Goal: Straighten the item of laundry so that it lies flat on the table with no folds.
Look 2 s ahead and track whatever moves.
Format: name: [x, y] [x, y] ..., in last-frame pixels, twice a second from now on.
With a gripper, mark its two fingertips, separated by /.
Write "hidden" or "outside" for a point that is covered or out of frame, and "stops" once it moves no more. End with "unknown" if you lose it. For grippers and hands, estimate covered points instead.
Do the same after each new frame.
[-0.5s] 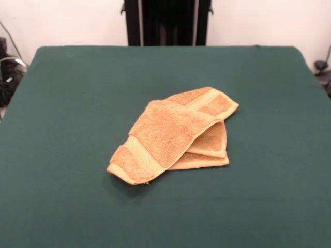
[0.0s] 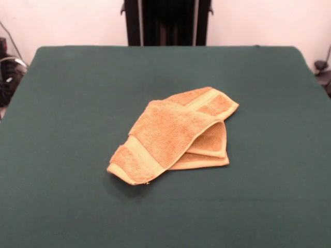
gripper: outside outside outside [235, 24]/[235, 24] outside

